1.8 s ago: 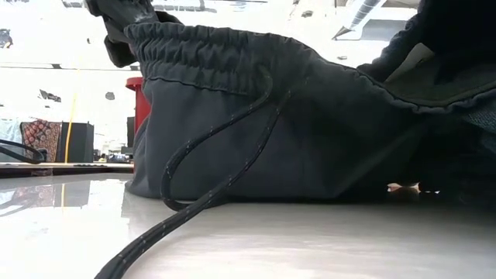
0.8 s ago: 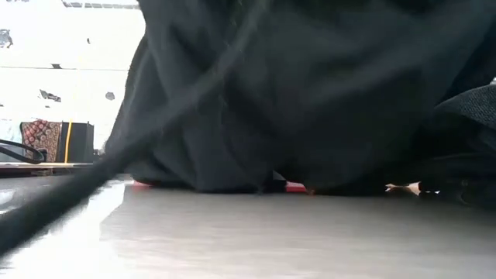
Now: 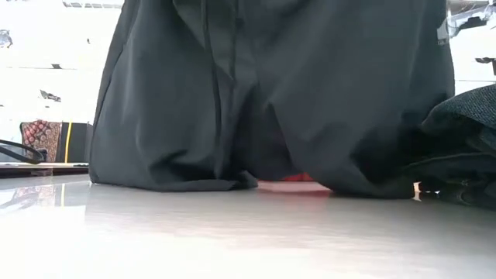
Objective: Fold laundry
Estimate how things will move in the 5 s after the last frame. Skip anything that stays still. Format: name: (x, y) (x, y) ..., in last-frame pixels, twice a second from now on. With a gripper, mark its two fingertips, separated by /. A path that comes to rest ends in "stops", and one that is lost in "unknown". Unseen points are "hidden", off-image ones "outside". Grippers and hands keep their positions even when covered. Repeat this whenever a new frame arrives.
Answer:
dark grey shorts: (271, 70) (267, 89) (246, 96) (221, 102) (187, 105) (175, 105) (179, 105) (183, 106) stops

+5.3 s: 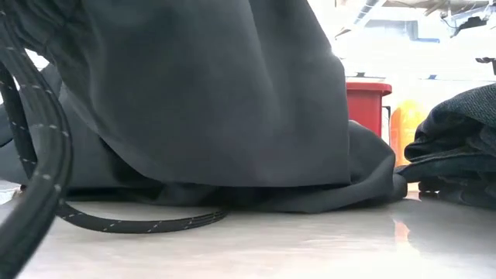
dark grey shorts: (188, 105) (174, 109) (219, 97) (263, 86) (296, 78) (289, 81) (292, 81) (288, 81) (229, 65) (211, 70) (213, 89)
left gripper: outside outside outside outside (159, 0)/(156, 4) (207, 0)/(206, 20) (211, 0)/(208, 23) (233, 0)/(231, 0) outside outside outside

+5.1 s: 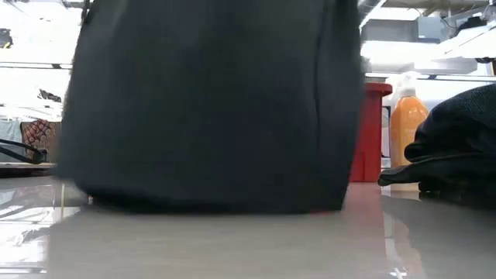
dark grey shorts: (213, 93) (210, 100) (206, 107) (187, 129) (164, 154) (163, 158) (178, 157) (180, 161) (180, 162) (177, 162) (175, 163)
left gripper: outside outside outside outside (118, 133)/(110, 138) (120, 118)/(112, 123) (143, 91)/(135, 98) (155, 100)/(147, 107) (172, 127)/(163, 132) (178, 121)/(170, 128) (171, 71)/(166, 83)
right gripper: outside outside outside outside (226, 133)/(234, 141) (237, 128)/(244, 135) (256, 127)/(265, 133) (277, 132)/(287, 137) (284, 127)/(292, 131) (254, 91)/(260, 98) (208, 88)/(214, 96)

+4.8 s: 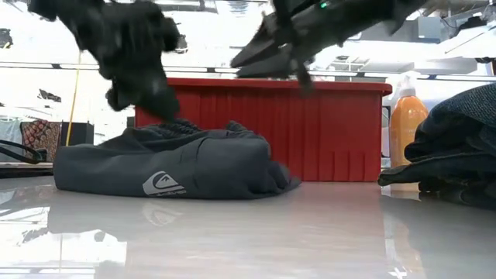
dark grey shorts: (175, 163) (175, 163) (180, 167) (177, 168) (177, 169) (180, 173) (201, 176) (215, 175) (243, 174) (277, 173) (253, 169)
left gripper: (180, 113)/(172, 122) (159, 8)/(156, 26) (129, 96)/(123, 109) (148, 98)/(144, 116) (154, 97)/(139, 122) (161, 143)/(139, 155) (166, 102)/(155, 130) (150, 125)/(136, 146) (162, 146)/(144, 161) (172, 158)/(150, 170) (172, 155)/(156, 165)
right gripper: (230, 65)/(236, 74) (174, 122)/(182, 128) (211, 136)/(225, 143) (273, 57)/(280, 66) (314, 71)/(346, 92) (305, 119)/(341, 148) (300, 127)/(341, 159) (290, 137)/(335, 162) (303, 153)/(348, 168) (318, 167)/(355, 175) (307, 170)/(326, 175)

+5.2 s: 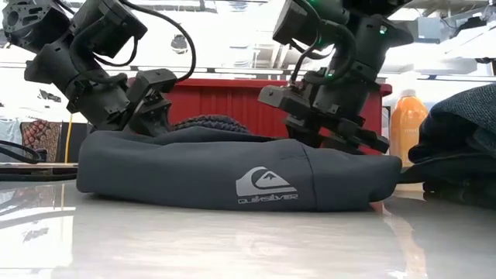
dark grey shorts: (234, 167) (286, 121) (337, 74) (404, 3) (488, 0) (490, 29) (484, 45) (482, 50) (482, 43) (479, 60) (482, 68)
left gripper: (171, 153)/(159, 161) (211, 86)/(201, 94) (252, 19)/(244, 27) outside (442, 0)/(438, 0) (464, 7)/(460, 17) (449, 27)/(446, 40) (449, 31)/(444, 48) (465, 9)/(430, 59) (427, 17)/(397, 52) outside

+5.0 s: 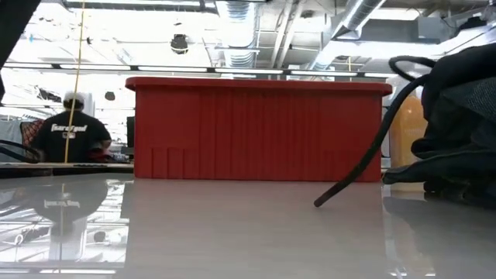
left gripper: outside outside outside (198, 0)/(190, 0) (196, 0)/(188, 0) (178, 0)/(171, 0) (206, 24)/(199, 34) (205, 49)/(199, 62) (198, 56)/(194, 67) (200, 45)/(198, 58) (200, 34)/(201, 49)
right gripper: outside outside outside outside outside (252, 33)/(258, 47) (241, 79)/(252, 90) (243, 120)/(253, 126) (250, 122)/(258, 126) outside outside

